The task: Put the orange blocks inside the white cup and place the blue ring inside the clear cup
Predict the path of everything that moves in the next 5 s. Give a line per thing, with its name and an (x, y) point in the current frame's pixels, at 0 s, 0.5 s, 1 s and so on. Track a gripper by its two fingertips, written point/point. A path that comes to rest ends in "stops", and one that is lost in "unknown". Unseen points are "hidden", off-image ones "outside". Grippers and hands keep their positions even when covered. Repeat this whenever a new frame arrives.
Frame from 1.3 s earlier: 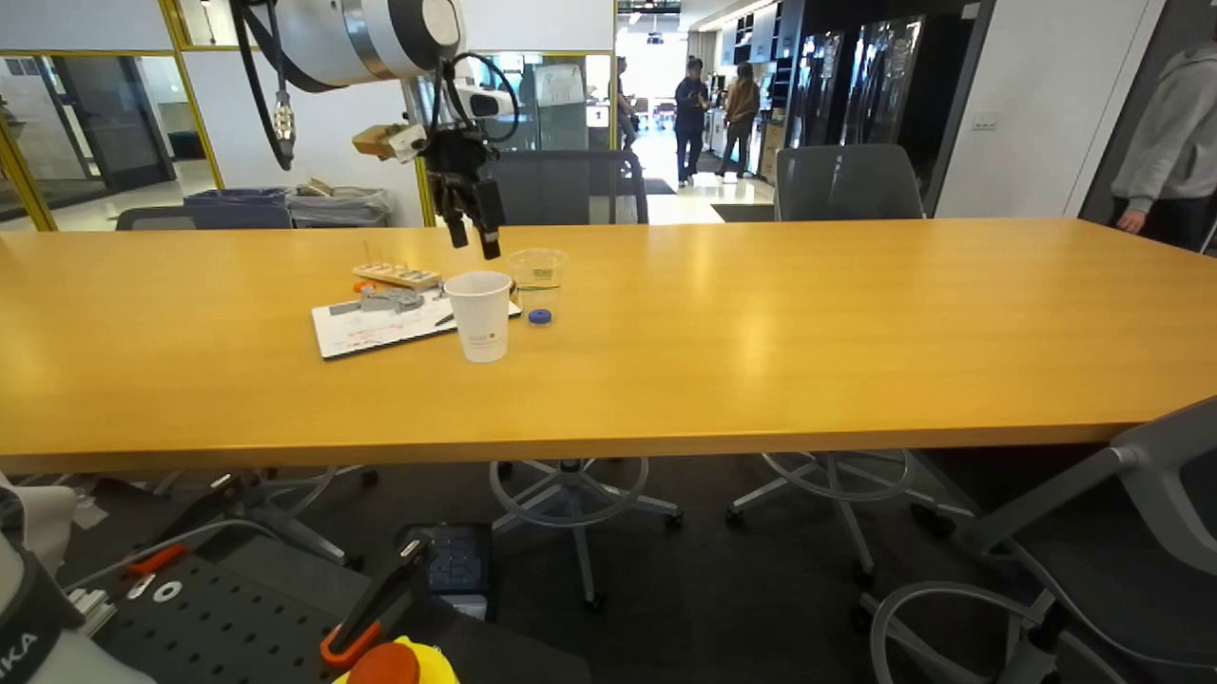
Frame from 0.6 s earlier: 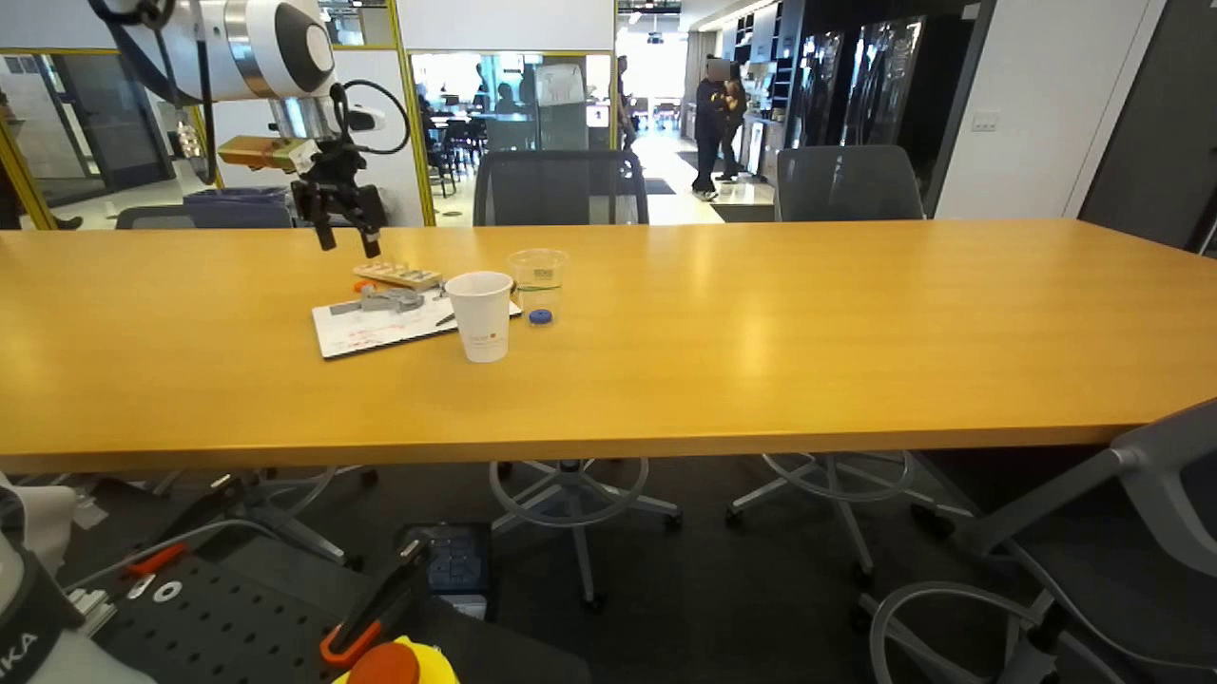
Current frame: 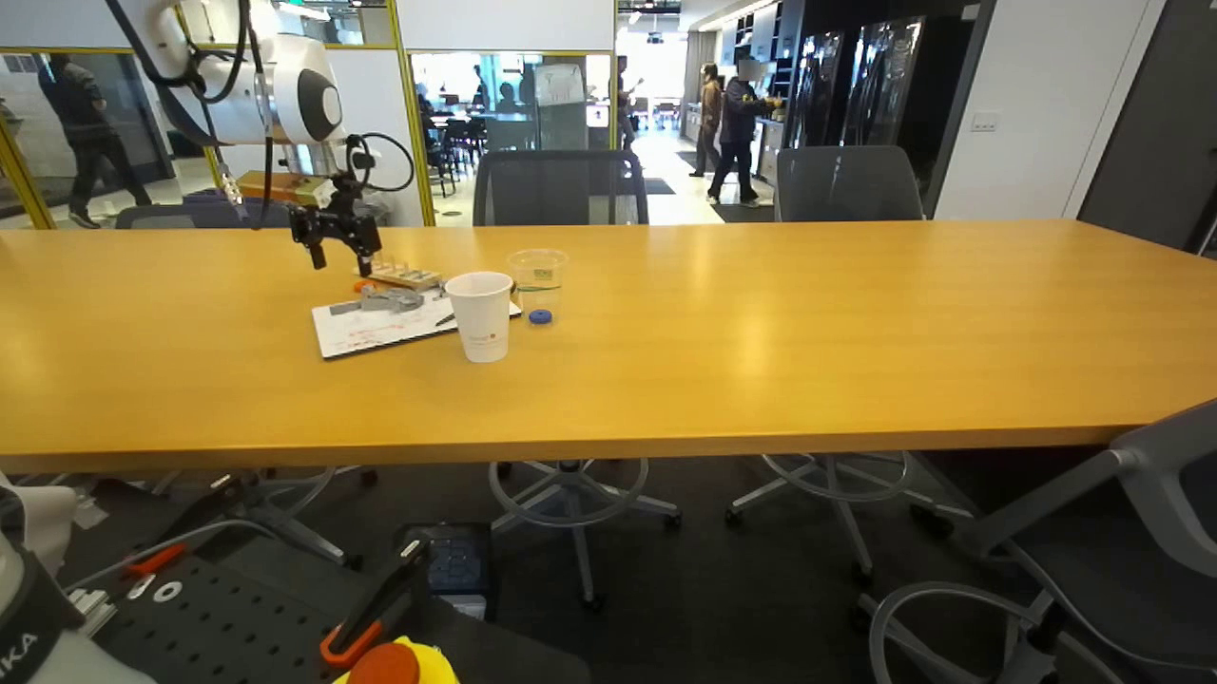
small orange block: (365, 287) (365, 287) (365, 287) (365, 287) (365, 287) (365, 287) (365, 287) (365, 287) (367, 273) (378, 248) (412, 231)
gripper: (366, 275)/(323, 268) (378, 279)/(337, 272) (384, 280)/(344, 275) (386, 281)/(347, 276) (388, 280)/(349, 276) (387, 282)/(348, 277) (387, 286)/(348, 281) (381, 288)/(360, 286) (379, 283)/(362, 281) (390, 246)/(373, 244) (428, 231)/(410, 230)

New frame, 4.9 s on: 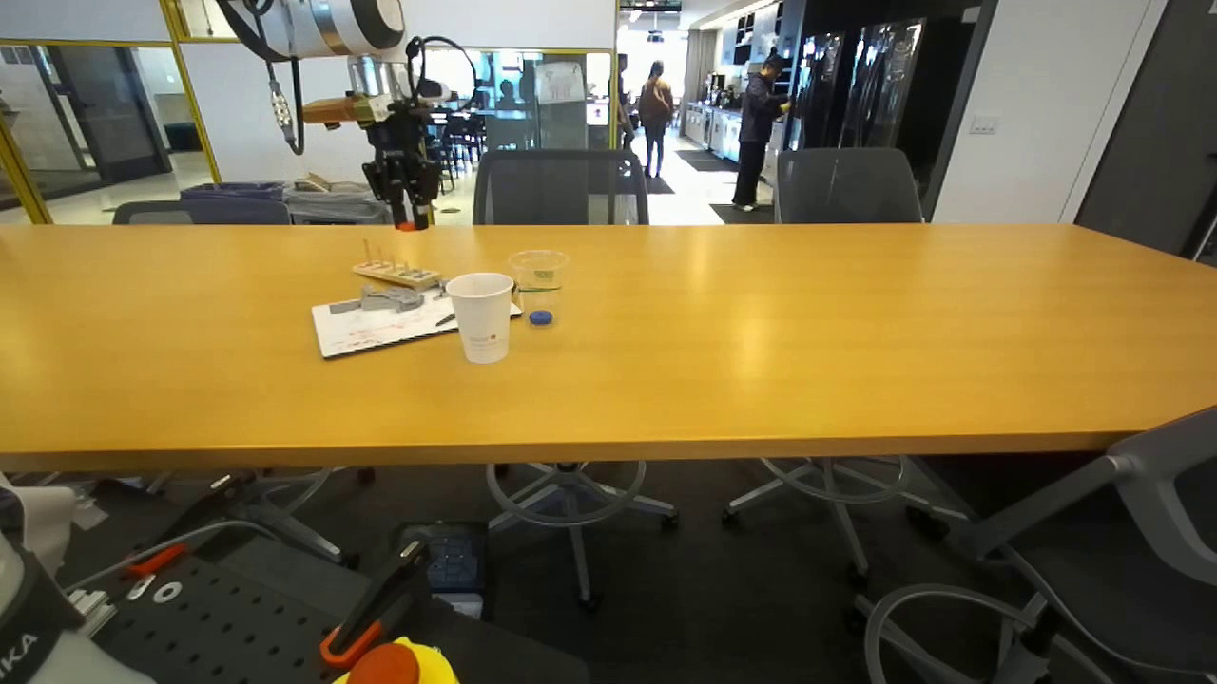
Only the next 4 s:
small orange block: (409, 228) (434, 249) (455, 268) (468, 276) hidden hidden hidden hidden hidden
gripper: (424, 229)/(406, 229) (451, 254)/(432, 253) (471, 274)/(451, 271) (485, 280)/(466, 276) (485, 282)/(464, 277) (498, 263)/(454, 251) (462, 244)/(415, 231) (387, 162)/(322, 155) (284, 99)/(196, 97)

